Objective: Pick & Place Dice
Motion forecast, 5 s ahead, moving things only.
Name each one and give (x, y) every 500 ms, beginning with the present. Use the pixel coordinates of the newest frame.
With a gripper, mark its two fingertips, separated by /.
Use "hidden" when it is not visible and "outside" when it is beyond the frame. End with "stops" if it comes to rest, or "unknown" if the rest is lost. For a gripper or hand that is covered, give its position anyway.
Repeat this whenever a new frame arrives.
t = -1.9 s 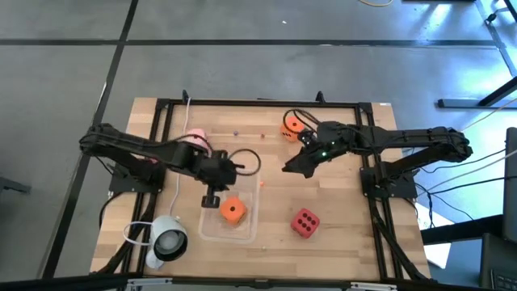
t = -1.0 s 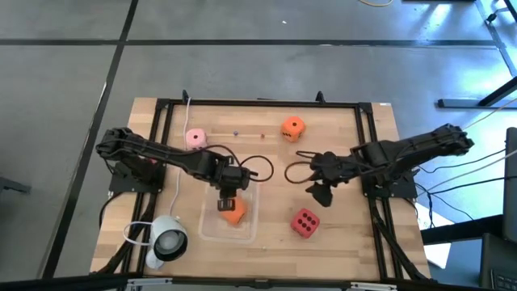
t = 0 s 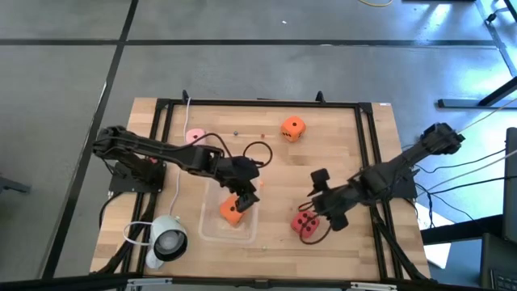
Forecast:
large red die: (305, 223) (305, 223) (305, 223) (305, 223) (305, 223) (304, 223) (303, 223) (301, 222) (301, 222) (301, 221) (305, 210)
robot's left gripper: (256, 192)/(258, 201) (255, 184)/(256, 194) (256, 180)/(257, 190) (256, 179)/(257, 189) (256, 178)/(258, 188) (256, 178)/(258, 188) (256, 177)/(258, 187) (256, 178)/(258, 188) (256, 180)/(257, 190) stops
robot's right gripper: (313, 211)/(308, 197) (309, 224)/(303, 205) (311, 229)/(307, 208) (315, 228)/(308, 207) (316, 234)/(309, 215) (316, 239)/(308, 221) (308, 233)/(301, 216) (303, 232)/(300, 217) (303, 230)/(301, 218) (303, 230)/(303, 218) (306, 223)/(308, 214)

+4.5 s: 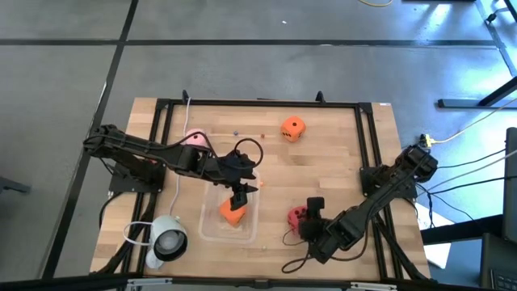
large red die: (301, 221) (305, 210) (308, 200) (307, 192) (299, 190) (293, 195) (287, 200) (283, 207) (283, 206) (286, 198) (268, 180)
robot's left gripper: (256, 180)/(257, 190) (259, 181)/(259, 192) (276, 188)/(273, 207) (277, 176)/(275, 204) (285, 177)/(284, 206) (287, 189)/(283, 217) (286, 189)/(284, 214) (286, 197)/(285, 209) (286, 198)/(285, 209) (283, 190)/(283, 191) (263, 174)/(263, 174)
robot's right gripper: (303, 230)/(303, 218) (306, 223)/(308, 214) (315, 199)/(317, 191) (317, 193)/(316, 186) (306, 188)/(306, 183) (295, 195)/(295, 189) (292, 191)/(292, 186) (287, 194)/(286, 189) (287, 195)/(285, 185) (283, 185)/(285, 173) (293, 174)/(296, 164)

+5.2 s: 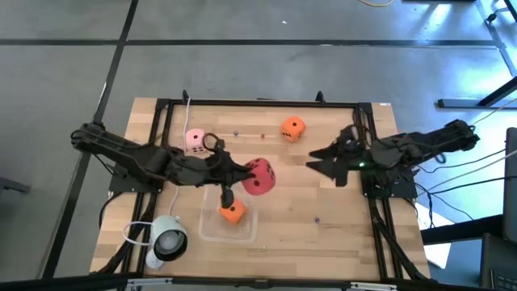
large red die: (258, 176) (233, 180) (230, 188) (233, 187) (233, 186) stops
robot's left gripper: (252, 171)/(252, 171) (230, 173)/(230, 173) (232, 186)/(232, 186) (237, 182)/(238, 182) (238, 180)/(238, 180) (239, 183)/(239, 183) (241, 185)/(243, 191) (246, 177)/(252, 189) (250, 188)/(254, 197) (260, 208)/(261, 215) (260, 207)/(261, 214)
robot's right gripper: (307, 163)/(309, 154) (322, 166)/(329, 158) (318, 170)/(326, 161) (311, 178)/(319, 168) (312, 184)/(320, 173) (312, 184)/(320, 173) (312, 185)/(320, 174) (314, 188)/(322, 176) (320, 206)/(328, 193) (323, 222)/(331, 210) (319, 226)/(326, 214)

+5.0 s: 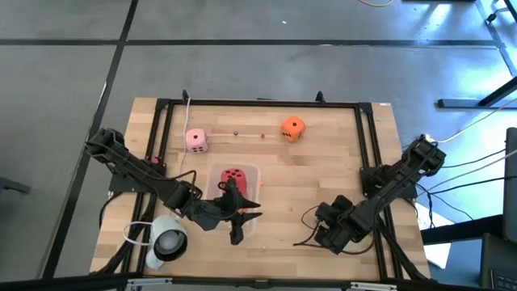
tiny purple die: (317, 220) hidden hidden hidden hidden hidden hidden (292, 204) (285, 196) (279, 188) (276, 184)
robot's left gripper: (260, 207)/(261, 214) (260, 208)/(261, 214) (260, 207)/(261, 214) (260, 207)/(261, 214) (260, 206)/(261, 213) (260, 206)/(261, 212) (263, 199)/(264, 206) (272, 185)/(274, 199) (275, 175)/(279, 194) (276, 171)/(280, 190) (279, 176)/(281, 191)
robot's right gripper: (319, 226)/(326, 214) (314, 224)/(320, 211) (316, 225)/(321, 212) (317, 223)/(320, 215) (317, 222)/(317, 219) (314, 227)/(315, 225) (302, 218)/(303, 216) (293, 203)/(293, 201) (285, 191)/(284, 189) (279, 186)/(279, 184) (276, 185)/(276, 184)

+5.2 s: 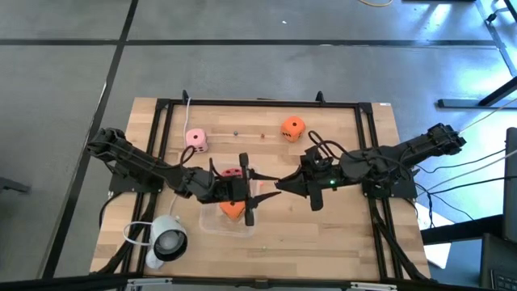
robot's left gripper: (280, 180)/(281, 191) (280, 183)/(281, 191) (280, 188)/(280, 189) (280, 187)/(280, 190) (280, 184)/(281, 193) (280, 194)/(280, 198) (279, 196)/(279, 198) (279, 196)/(279, 197) (277, 191)/(278, 192) (273, 184)/(273, 185) (241, 181)/(242, 181)
robot's right gripper: (276, 185)/(276, 184) (275, 187)/(275, 186) (275, 190)/(275, 188) (275, 190)/(274, 188) (274, 189)/(274, 187) (274, 190)/(274, 188) (274, 190)/(274, 188) (274, 193)/(274, 186) (275, 193)/(274, 185) (277, 192)/(276, 185) (296, 186)/(298, 178)

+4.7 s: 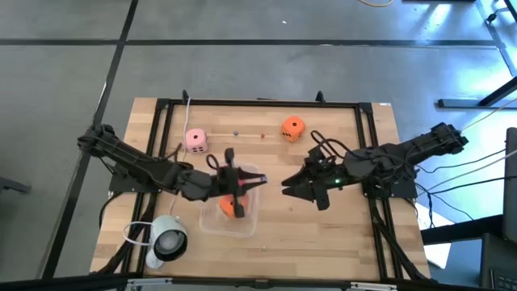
robot's left gripper: (263, 177)/(263, 178) (233, 187)/(233, 188) (229, 209)/(229, 209) (229, 210)/(229, 211) (228, 212)/(228, 213) (230, 209)/(233, 217) (249, 205)/(250, 216) (267, 228)/(264, 239) (275, 238)/(269, 247) (271, 246)/(265, 254) (267, 224)/(267, 233)
robot's right gripper: (282, 191)/(282, 183) (300, 183)/(303, 175) (310, 174)/(317, 166) (310, 184)/(316, 175) (307, 192)/(313, 183) (306, 192)/(312, 183) (307, 193)/(313, 183) (307, 193)/(313, 183) (308, 196)/(314, 186) (310, 202)/(315, 192) (307, 229)/(309, 216)

